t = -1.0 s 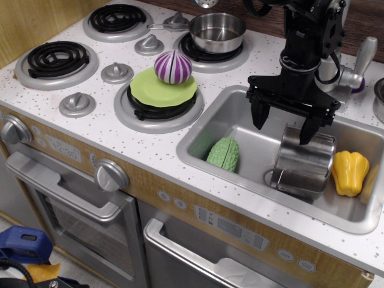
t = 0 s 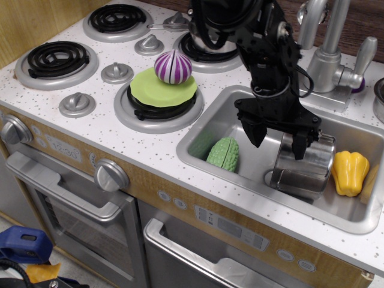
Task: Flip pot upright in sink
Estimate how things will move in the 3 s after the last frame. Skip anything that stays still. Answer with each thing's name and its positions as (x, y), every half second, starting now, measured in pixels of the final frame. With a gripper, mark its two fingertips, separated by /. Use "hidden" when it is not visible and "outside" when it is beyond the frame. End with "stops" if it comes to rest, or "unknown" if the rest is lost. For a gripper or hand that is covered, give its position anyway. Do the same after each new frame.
steel pot: (304, 163) (304, 163) (304, 163) (304, 163) (306, 161) (316, 165) (317, 164)
black gripper: (257, 147)/(299, 159) (259, 133)/(299, 142) (264, 137)/(306, 142) (276, 147)/(318, 146) (285, 148)/(327, 142) (299, 155)/(325, 149) (312, 157)/(331, 154)

